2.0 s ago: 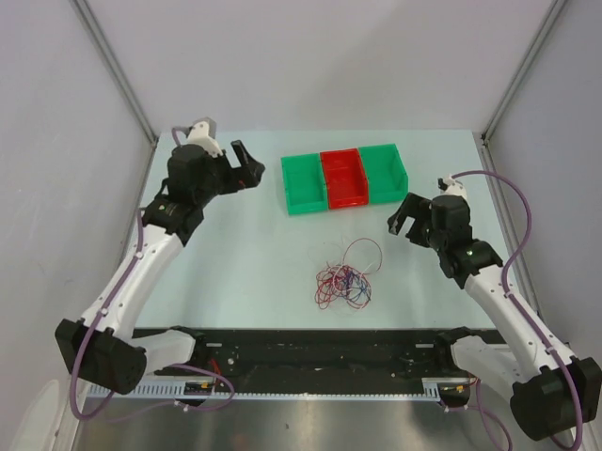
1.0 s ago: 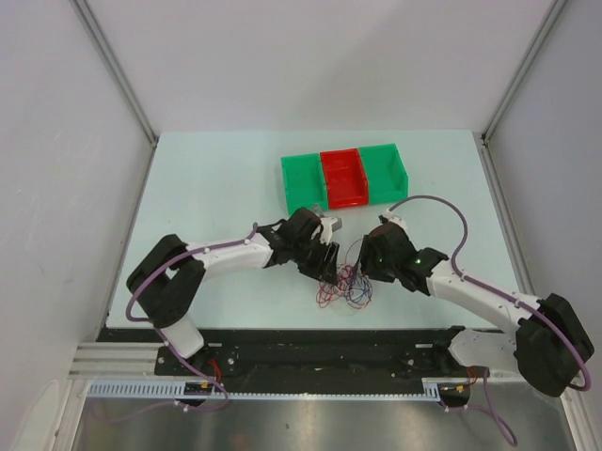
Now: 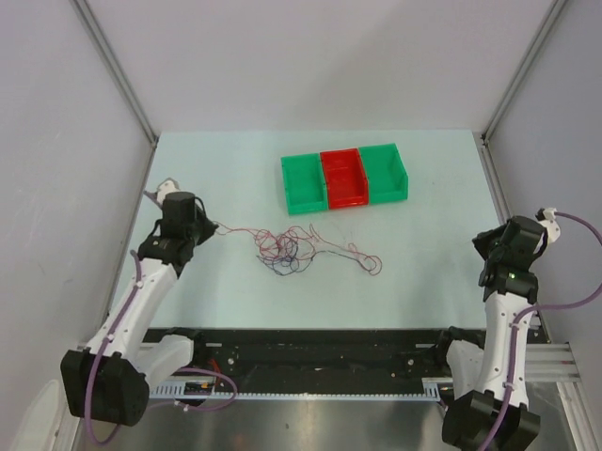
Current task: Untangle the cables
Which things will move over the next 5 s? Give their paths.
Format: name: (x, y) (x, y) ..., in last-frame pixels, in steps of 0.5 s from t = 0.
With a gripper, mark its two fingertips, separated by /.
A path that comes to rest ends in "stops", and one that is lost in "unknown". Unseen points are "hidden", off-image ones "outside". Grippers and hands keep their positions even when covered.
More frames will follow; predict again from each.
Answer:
white cable: (362, 246) (385, 237) (422, 204) (443, 180) (357, 198) (319, 234) (321, 240) (321, 241) (332, 219) (348, 191) (376, 175)
white cable: (315, 250) (292, 250) stops
short red cable: (334, 252) (318, 254) (298, 257) (293, 259) stops
long red cable: (276, 242) (240, 238) (231, 241) (235, 243) (240, 243) stops
blue cable: (293, 258) (263, 256) (249, 256) stops
robot's left gripper: (210, 223)/(210, 223) (166, 222)/(166, 222) (149, 230)/(149, 230) (147, 240)/(155, 225) (211, 208)/(243, 200) (222, 223)/(253, 216) (223, 224)/(253, 217) (224, 236)/(254, 228) (239, 247)/(268, 237) (249, 248)/(267, 243) (255, 241)/(255, 241)
robot's right gripper: (482, 235)/(482, 235) (533, 207)/(533, 207) outside outside (358, 164)/(358, 164) (330, 234)/(332, 234) (316, 231)/(338, 226) (325, 238)/(325, 238) (341, 191)/(341, 191) (361, 184)/(361, 184) (391, 159)/(391, 159)

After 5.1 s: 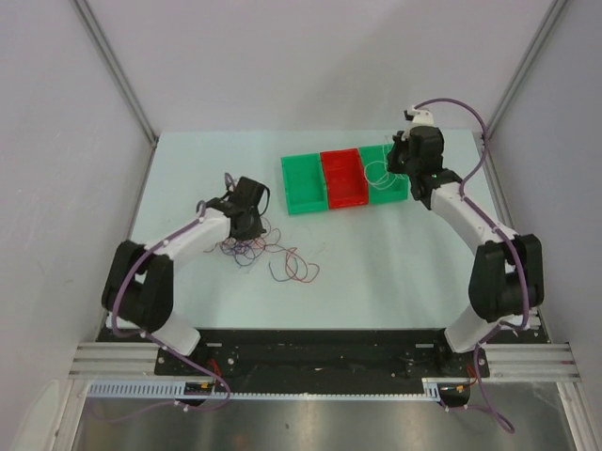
white cable: (290, 250) (292, 252) (295, 251) (295, 251) (295, 251) (308, 243) (413, 228) (422, 213) (349, 175) (381, 157) (372, 153)
short red cable: (290, 259) (287, 253) (292, 252) (291, 253) (290, 253) (283, 254) (252, 248) (255, 250) (276, 253) stops
long red cable: (244, 241) (255, 230) (262, 230) (261, 232) (261, 234) (253, 229) (212, 236) (219, 240) (256, 240) stops
blue cable: (248, 254) (259, 244) (268, 243) (267, 246) (266, 247) (253, 245) (210, 249) (221, 253) (256, 253) stops
robot's left gripper: (255, 236)/(255, 236) (267, 222)/(267, 222) (278, 218)/(278, 218) (273, 224)/(273, 224) (270, 227)/(270, 227) (257, 221)/(257, 221) (196, 226)/(196, 226) (219, 230)/(219, 230) (261, 233)/(261, 233) stops
robot's right gripper: (390, 156)/(390, 156) (382, 154)/(388, 154) (362, 153)/(395, 150) (314, 230)/(340, 225) (312, 253)/(332, 252) (340, 233)/(340, 233) (491, 203)/(491, 203) (439, 184)/(439, 184) (375, 136)/(375, 136) (395, 82)/(395, 82) (408, 68)/(408, 68)

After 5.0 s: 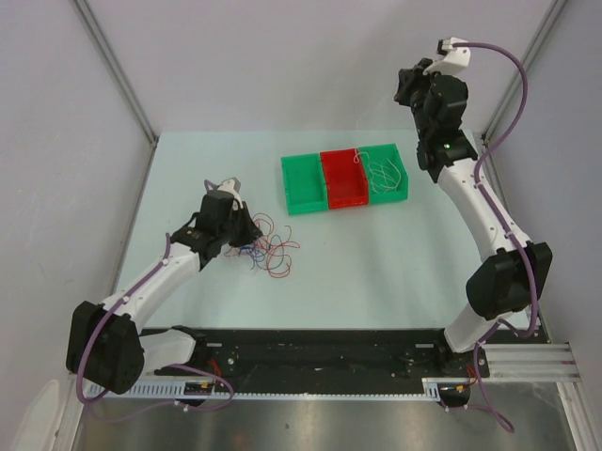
white cable: (371, 152) (386, 158) (380, 168) stops
short red cable: (277, 254) (277, 254) (277, 254) (277, 254) (277, 254) (279, 254) (291, 256) stops
long red cable: (257, 241) (257, 241) (257, 241) (258, 242) (258, 242) (261, 244) (277, 250) stops
blue cable: (256, 253) (256, 253) (256, 253) (256, 254) (256, 255) (262, 256) (287, 261) stops
robot's left gripper: (261, 233)/(261, 233) (260, 233)/(260, 233) (261, 233)/(261, 233) (260, 237)/(260, 237) (260, 237)/(260, 237) (265, 237)/(265, 237) (297, 236)/(317, 240) (238, 239)/(267, 231) (234, 262)/(260, 250) (259, 260)/(285, 253) (268, 255)/(286, 251)
robot's right gripper: (405, 71)/(405, 71) (434, 80)/(434, 80) (397, 122)/(397, 122) (383, 162)/(383, 162) (386, 177)/(387, 177) (362, 154)/(393, 153) (366, 185)/(395, 182) (321, 221)/(344, 209) (283, 236)/(301, 231) (281, 231)/(295, 231) (283, 229)/(296, 231)

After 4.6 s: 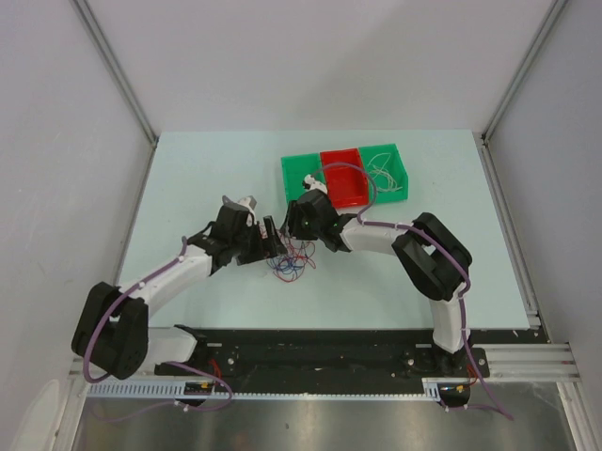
short red cable: (292, 256) (292, 256) (292, 256) (292, 256) (293, 251) (353, 218) (428, 195) (500, 176) (463, 158) (375, 140) (356, 122)
long red cable: (279, 249) (279, 249) (279, 249) (279, 249) (270, 245) (240, 240) (224, 242) (216, 244) (222, 245) (234, 246) (236, 247)
blue cable: (288, 261) (288, 261) (288, 261) (288, 261) (283, 257) (265, 248) (254, 249) (245, 253) (246, 253) (252, 252) (253, 252)
robot's left gripper: (262, 257)/(286, 251) (270, 254)/(284, 250) (273, 248)/(273, 248) (271, 250)/(271, 250) (265, 244)/(265, 244) (215, 242)/(215, 242) (207, 245)/(207, 245) (185, 249)/(185, 249) (209, 244)/(209, 244) (241, 243)/(241, 243) (248, 244)/(248, 244)
robot's right gripper: (282, 230)/(295, 232) (284, 228)/(296, 230) (290, 225)/(298, 227) (290, 225)/(299, 227) (295, 222)/(295, 222) (431, 147)/(431, 147) (491, 140)/(491, 140) (575, 121)/(575, 121) (443, 93)/(443, 93) (364, 70)/(364, 70) (342, 68)/(342, 68)

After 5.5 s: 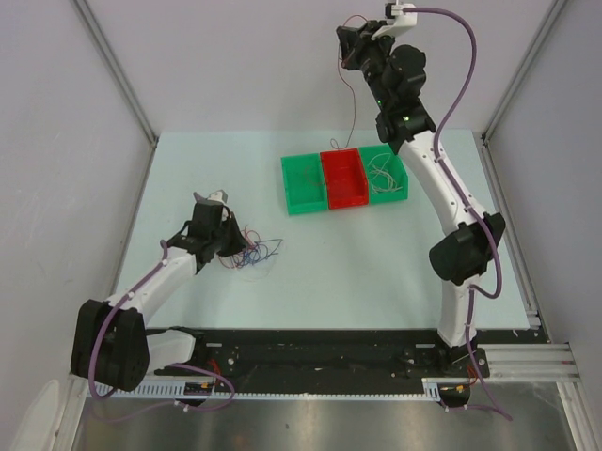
short red cable: (344, 105) (343, 105) (354, 102) (356, 127) (349, 156) (345, 176) (344, 180) stops
long red cable: (237, 247) (237, 247) (237, 247) (237, 247) (237, 247) (237, 247) (241, 249) (272, 247) (326, 256) (347, 266) (344, 255)
blue cable: (255, 252) (255, 252) (255, 252) (255, 252) (255, 252) (256, 252) (262, 254) (295, 255) (341, 273) (356, 285) (350, 278)
robot's left gripper: (248, 244)/(248, 244) (248, 245)/(248, 245) (248, 245)/(248, 245) (246, 244)/(246, 244) (247, 244)/(247, 244) (249, 244)/(249, 244) (251, 242)/(251, 242) (292, 236)/(292, 236) (340, 226)/(346, 230) (271, 235)/(300, 238) (262, 248)/(291, 248)
robot's right gripper: (340, 29)/(340, 29) (345, 33)/(345, 33) (355, 21)/(355, 21) (351, 54)/(351, 54) (332, 129)/(332, 129) (331, 158)/(331, 158) (325, 169)/(344, 170) (338, 166)/(363, 163) (377, 185)/(402, 183) (337, 230)/(361, 218) (340, 254)/(362, 243)

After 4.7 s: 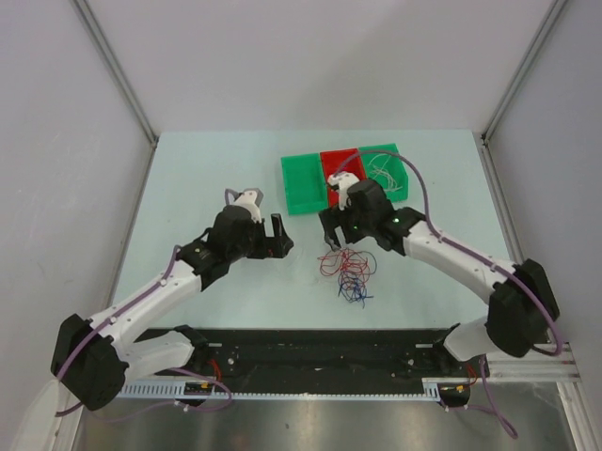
long red cable: (346, 266) (342, 248) (337, 230) (335, 212) (334, 195) (351, 194) (399, 212) (404, 221) (361, 238) (334, 249) (334, 249)
blue cable: (356, 285) (346, 273) (337, 260) (342, 253) (344, 238) (328, 230) (282, 239) (253, 246) (234, 250) (228, 252) (228, 252)
robot's left gripper: (263, 242)/(291, 243) (262, 251)/(291, 250) (271, 242)/(300, 243) (306, 230)/(327, 242) (321, 224)/(342, 235) (330, 212)/(330, 212) (240, 229)/(240, 229) (201, 238)/(201, 238) (176, 243)/(176, 243) (183, 241)/(183, 241) (187, 241)/(187, 241)
robot's right gripper: (327, 239)/(352, 225) (351, 252)/(356, 250) (336, 209)/(336, 209) (340, 172)/(340, 172) (345, 164)/(345, 164) (358, 156)/(358, 156) (476, 184)/(476, 184) (500, 196)/(500, 196) (475, 203)/(484, 210) (360, 244)/(379, 238) (380, 235)/(396, 234)

